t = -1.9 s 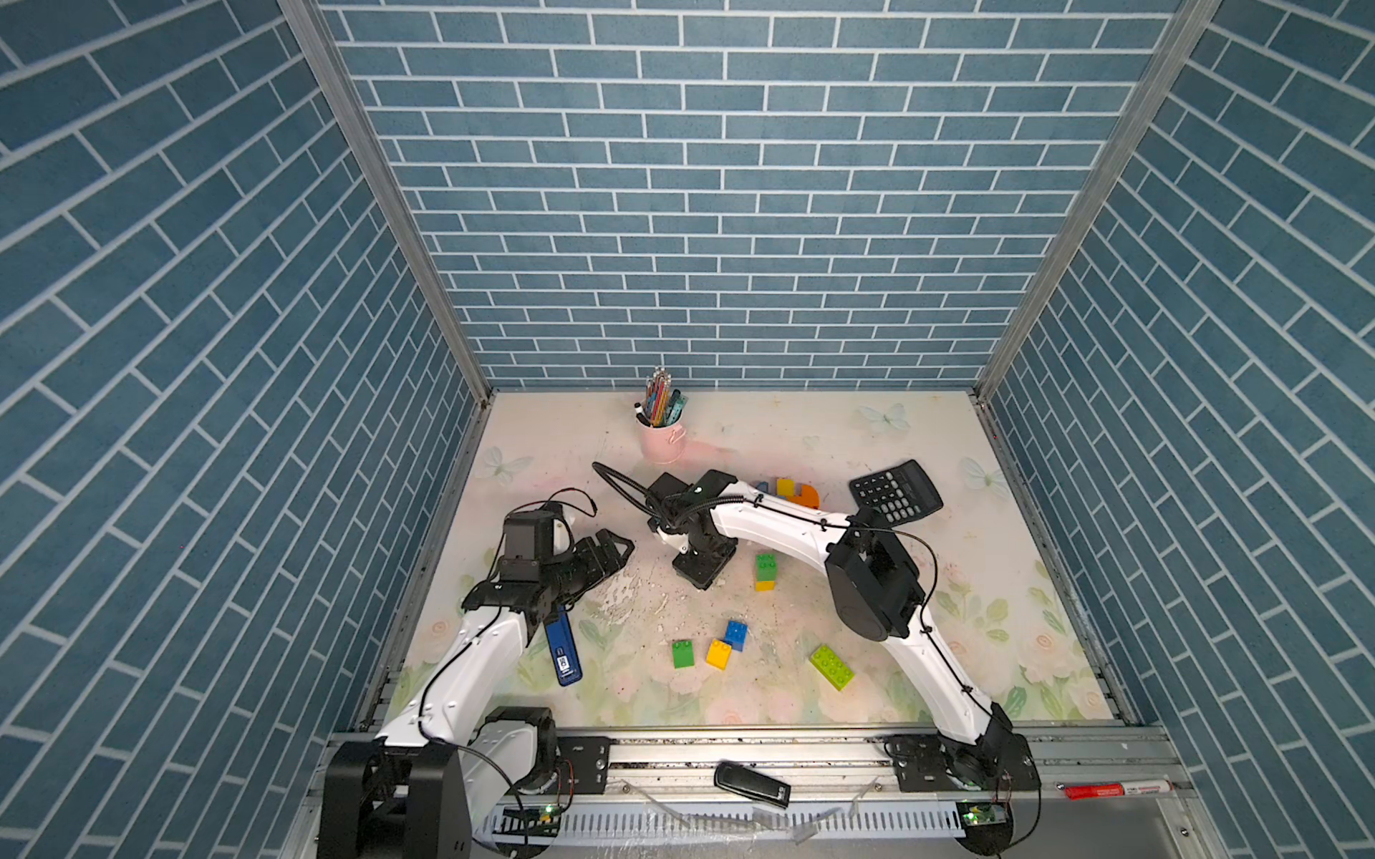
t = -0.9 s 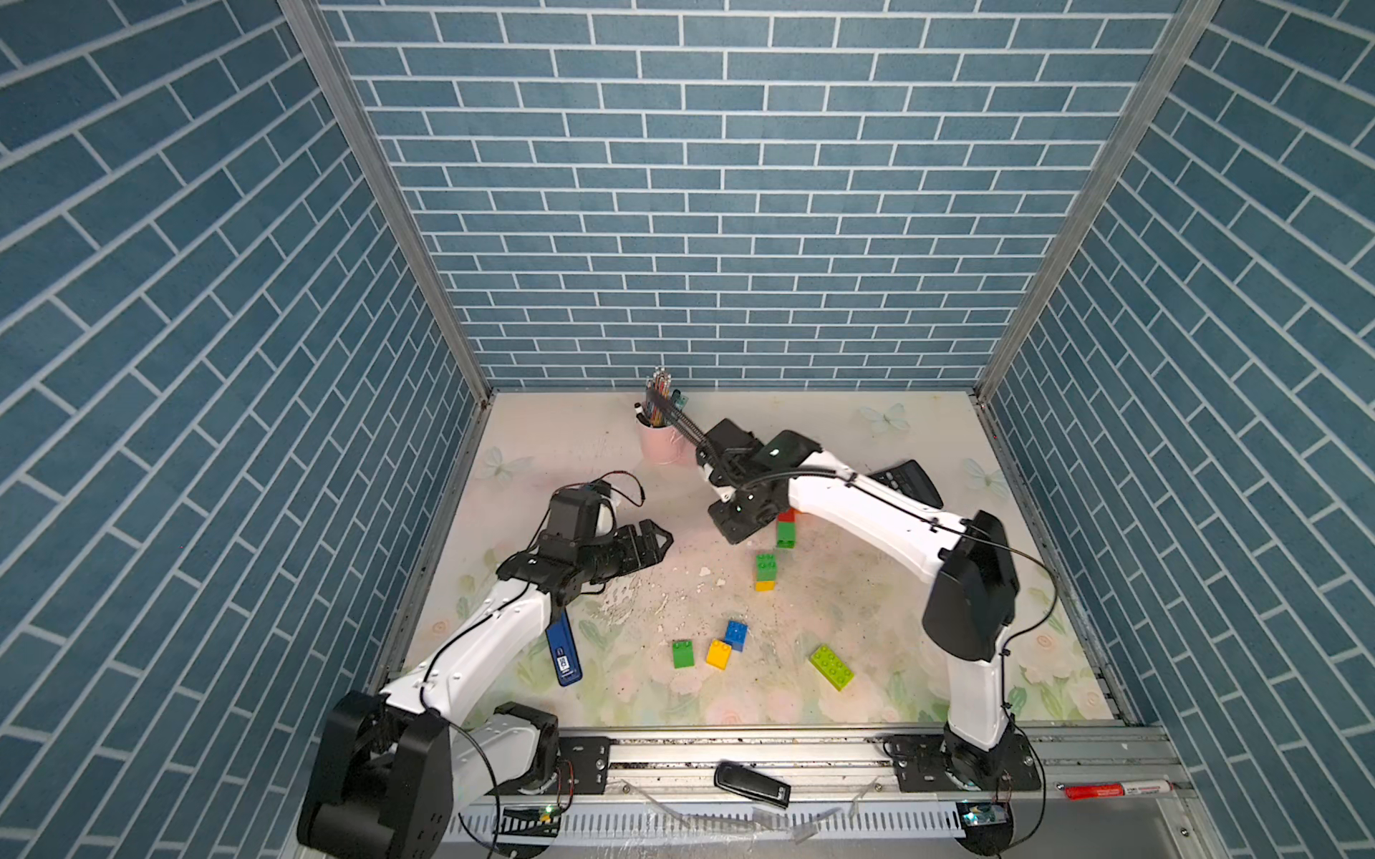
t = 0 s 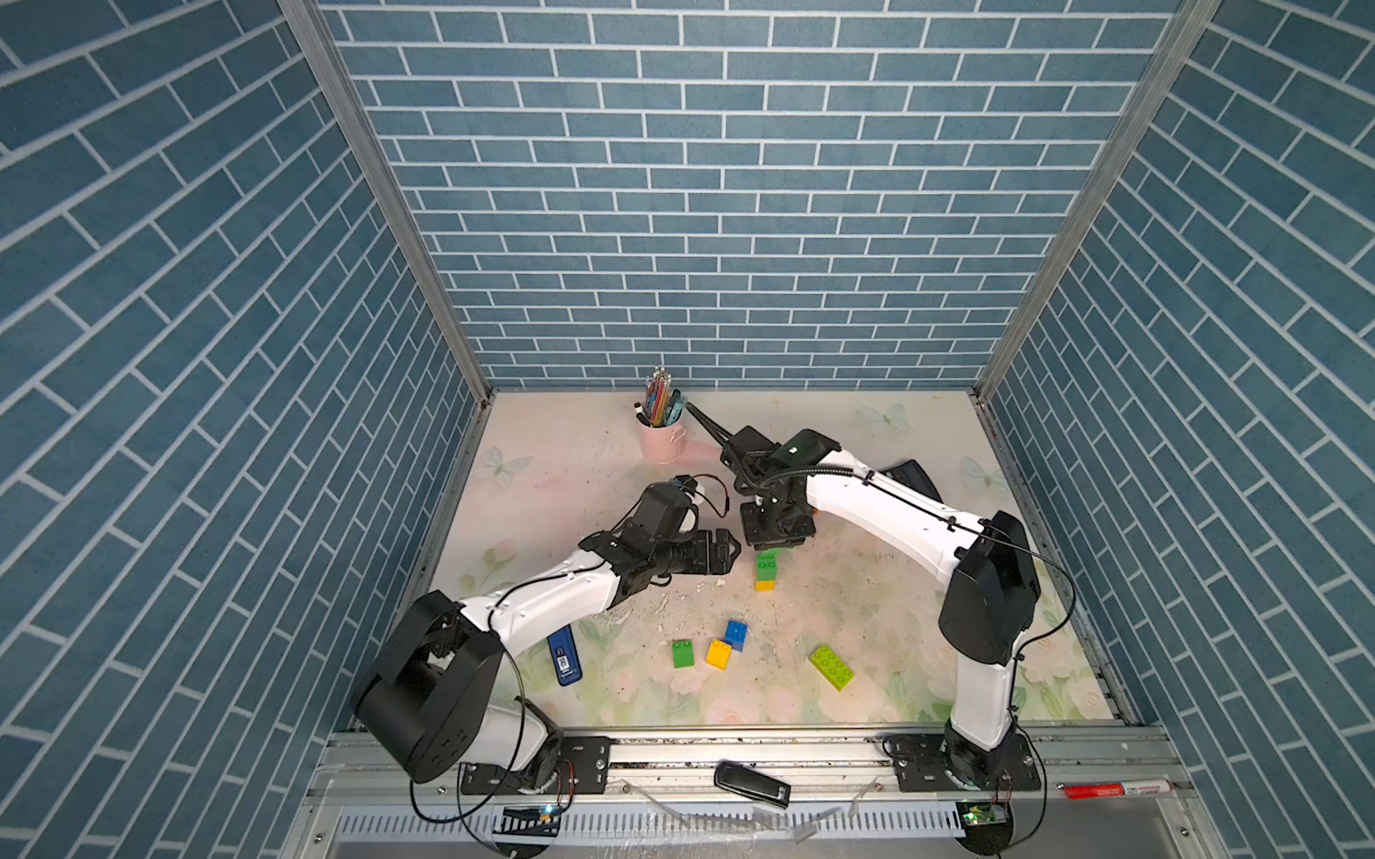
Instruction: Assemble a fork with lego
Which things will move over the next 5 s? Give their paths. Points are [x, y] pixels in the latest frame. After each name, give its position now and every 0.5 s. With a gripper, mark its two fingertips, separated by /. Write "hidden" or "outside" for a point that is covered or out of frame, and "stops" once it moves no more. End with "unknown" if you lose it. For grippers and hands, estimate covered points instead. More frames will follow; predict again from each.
robot's left gripper: [697, 548]/[739, 549] [696, 553]/[738, 554] [696, 553]/[738, 553] [696, 553]/[738, 553] [697, 553]/[738, 553] [688, 554]/[727, 550] [681, 554]/[721, 550] [681, 554]/[720, 550] [680, 554]/[719, 550] stops
robot's right gripper: [760, 545]/[779, 542] [758, 550]/[776, 547] [758, 554]/[776, 551] [757, 550]/[774, 547] [758, 551]/[775, 548] [754, 556]/[772, 554] [751, 561]/[769, 557] [749, 560]/[767, 557] [746, 565]/[762, 558] stops

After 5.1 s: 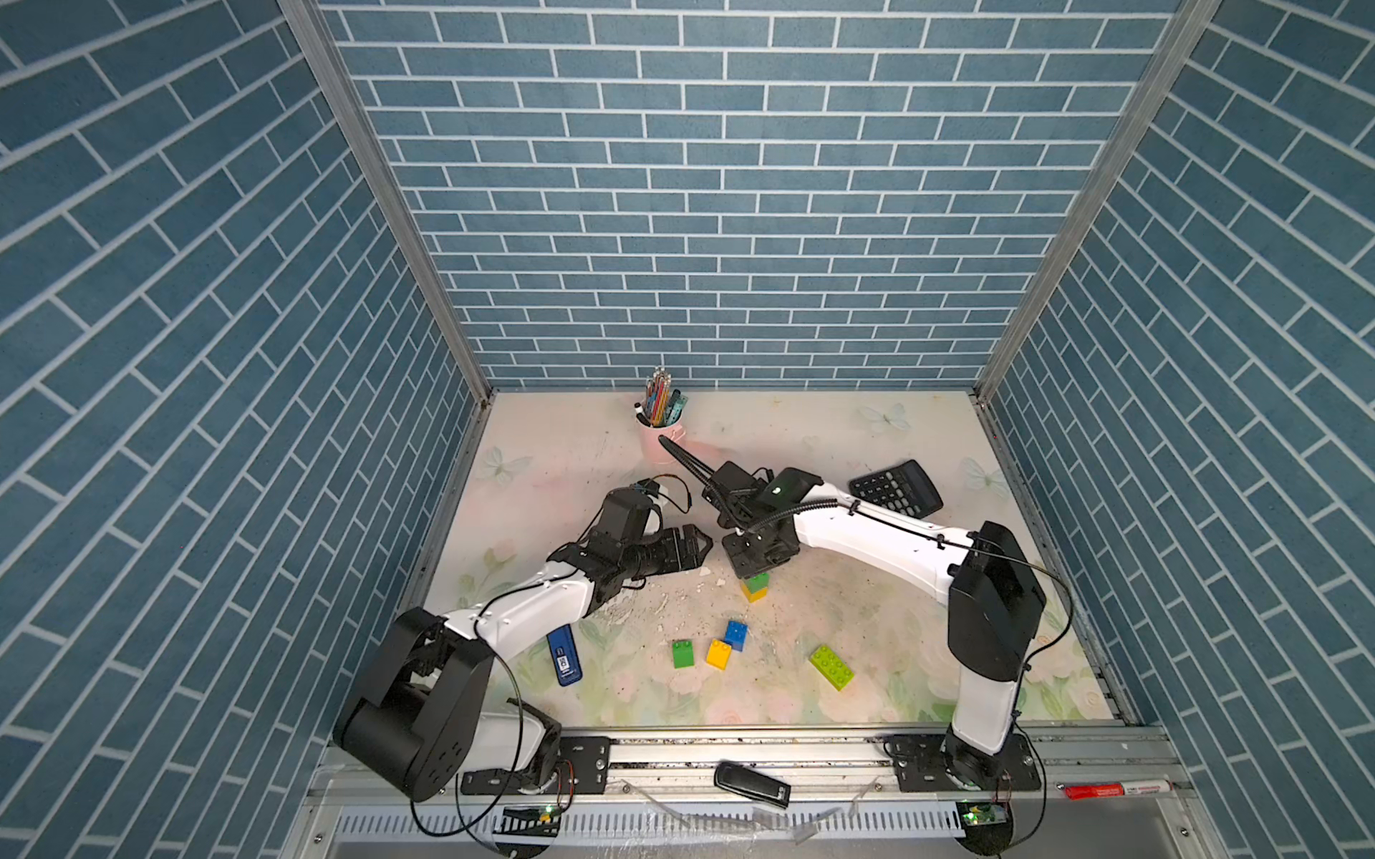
robot's left gripper: [673, 550]/[711, 543] [671, 553]/[707, 545] [669, 556]/[705, 547] [669, 556]/[705, 547] [667, 548]/[702, 537] [649, 532]/[683, 520] [635, 551]/[671, 539] [631, 550]/[669, 539] [687, 558]/[731, 567] [711, 577]/[763, 592] [707, 580]/[759, 594]
robot's right gripper: [745, 570]/[761, 563] [738, 573]/[753, 563] [744, 571]/[760, 563] [742, 571]/[757, 560] [741, 572]/[757, 562] [738, 573]/[752, 562] [721, 563]/[733, 551] [703, 574]/[734, 544] [780, 596]/[814, 579] [804, 645]/[830, 635] [807, 661]/[832, 648]

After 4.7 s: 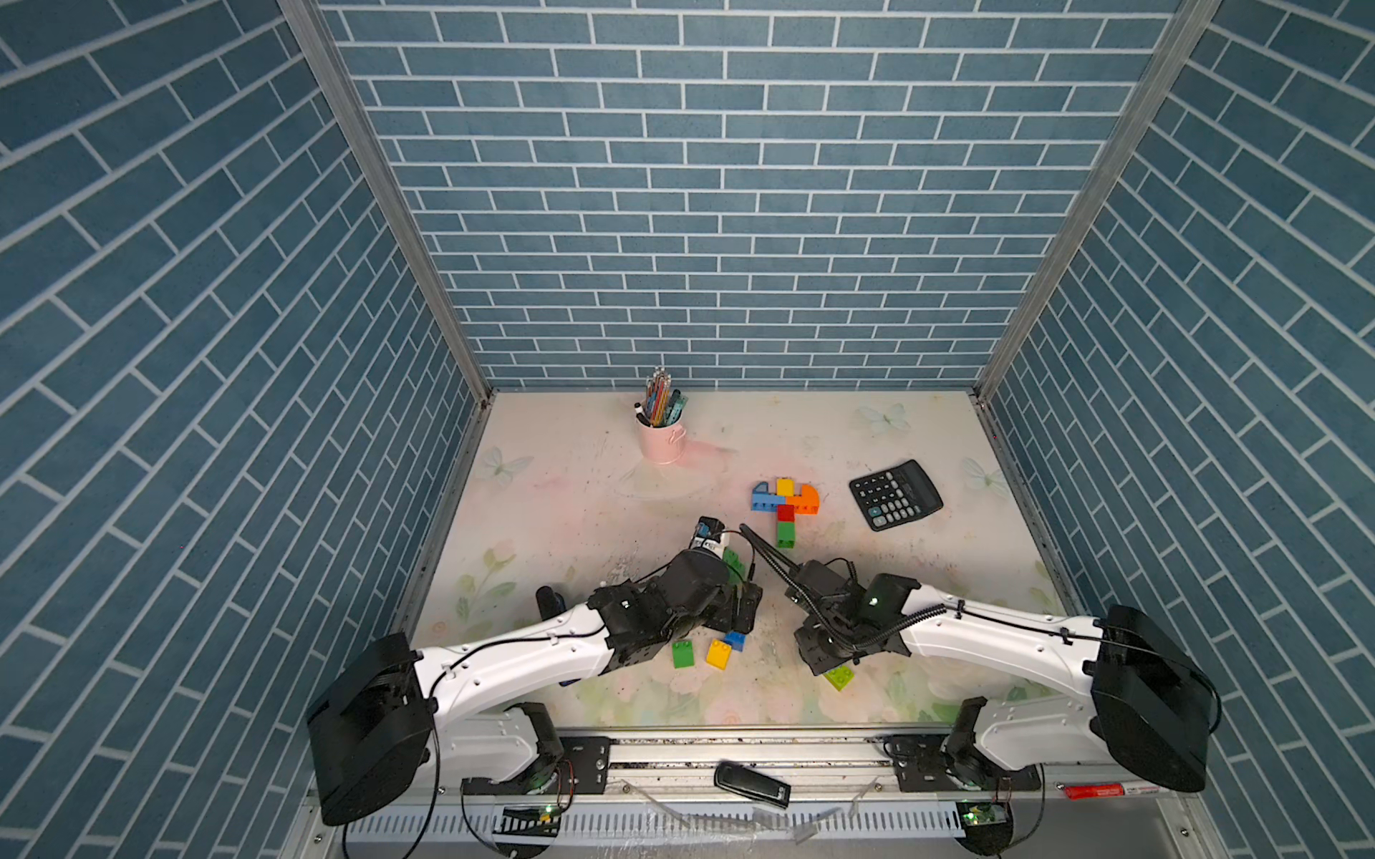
long lime brick: [829, 666] [829, 670] [829, 672] [836, 657] hidden hidden [752, 576] stops
robot's left gripper: [708, 580]/[760, 593] [708, 579]/[760, 592] [706, 580]/[758, 593] [665, 539]/[714, 537] [639, 542]/[679, 528] [652, 544]/[685, 525] [661, 541]/[690, 524] [663, 541]/[692, 525] stops
robot's right gripper: [802, 656]/[826, 644] [810, 665]/[830, 654] [813, 663]/[829, 654] [804, 606]/[821, 597] [767, 571]/[781, 559] [748, 577]/[761, 565] [738, 571]/[751, 560] stops

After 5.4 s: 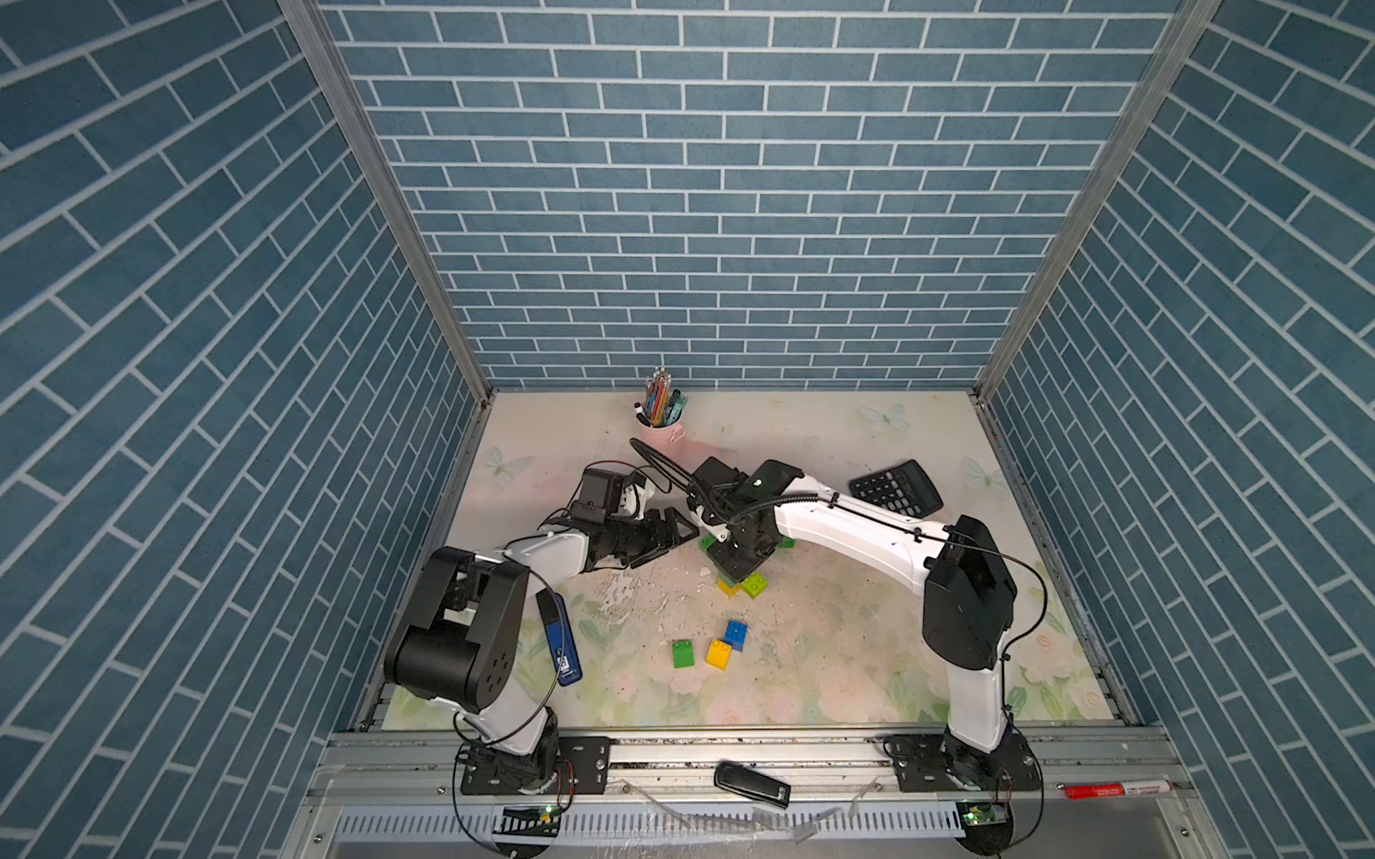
robot's left gripper: [670, 547]/[698, 532] [670, 548]/[698, 533] [669, 548]/[698, 533] [627, 542]/[664, 527] [603, 583]/[646, 571] [617, 619]/[662, 615] [618, 620]/[662, 618] [619, 623]/[663, 623] [622, 620]/[665, 621] [622, 620]/[665, 621] [617, 607]/[660, 604]
robot's right gripper: [729, 574]/[741, 562] [729, 574]/[741, 562] [715, 580]/[756, 548] [701, 575]/[746, 542] [685, 626]/[711, 602] [714, 625]/[741, 613] [721, 620]/[749, 615] [723, 621]/[749, 619] [724, 627]/[749, 626] [726, 629]/[745, 628] [720, 620]/[737, 615]

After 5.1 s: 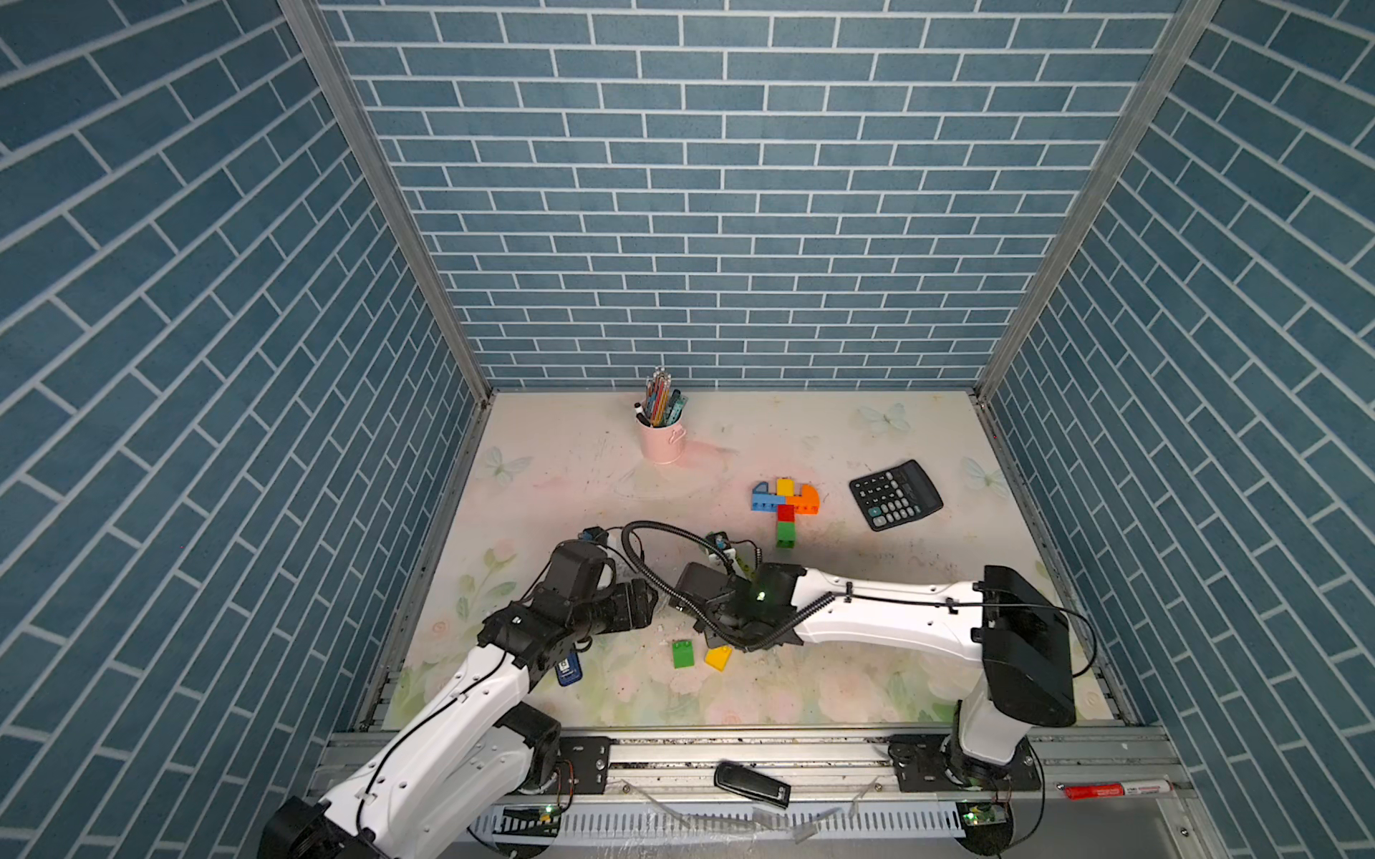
robot's left gripper: [615, 602]/[657, 597] [636, 556]/[672, 544] [655, 533]/[687, 519] [662, 532]/[692, 519] [667, 532]/[696, 519] [669, 533]/[698, 520] [670, 535]/[699, 522] [670, 535]/[700, 523] [670, 535]/[700, 523] [666, 551]/[696, 538] [667, 555]/[697, 543]
robot's right gripper: [717, 614]/[735, 608] [733, 555]/[750, 548] [729, 551]/[744, 541] [722, 551]/[736, 540] [723, 552]/[736, 540] [724, 551]/[737, 539] [721, 554]/[734, 542] stops

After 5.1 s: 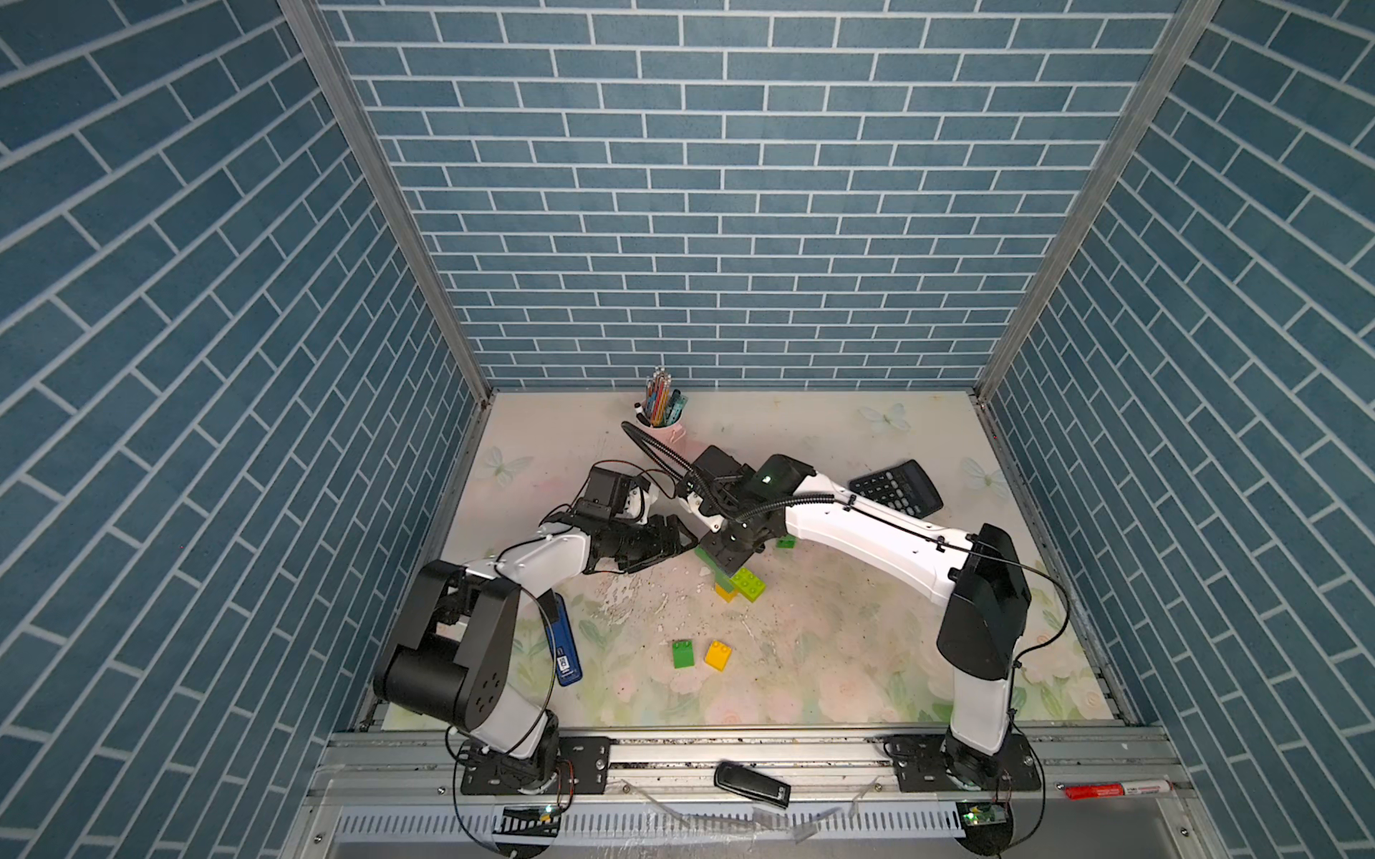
robot's left gripper: [667, 555]/[697, 543] [667, 556]/[697, 543] [657, 548]/[689, 536] [605, 585]/[643, 571] [575, 596]/[612, 572] [573, 604]/[610, 579] [574, 604]/[611, 580] [574, 604]/[611, 580] [579, 585]/[615, 565] [658, 540]/[690, 539] [700, 528]/[724, 529]
robot's right gripper: [717, 561]/[730, 548] [718, 560]/[731, 547] [722, 546]/[746, 526] [665, 626]/[683, 609] [669, 645]/[696, 635] [667, 640]/[689, 634] [674, 647]/[700, 641] [679, 647]/[698, 644] [690, 635]/[708, 630] [750, 585]/[767, 577] [767, 587]/[783, 579]

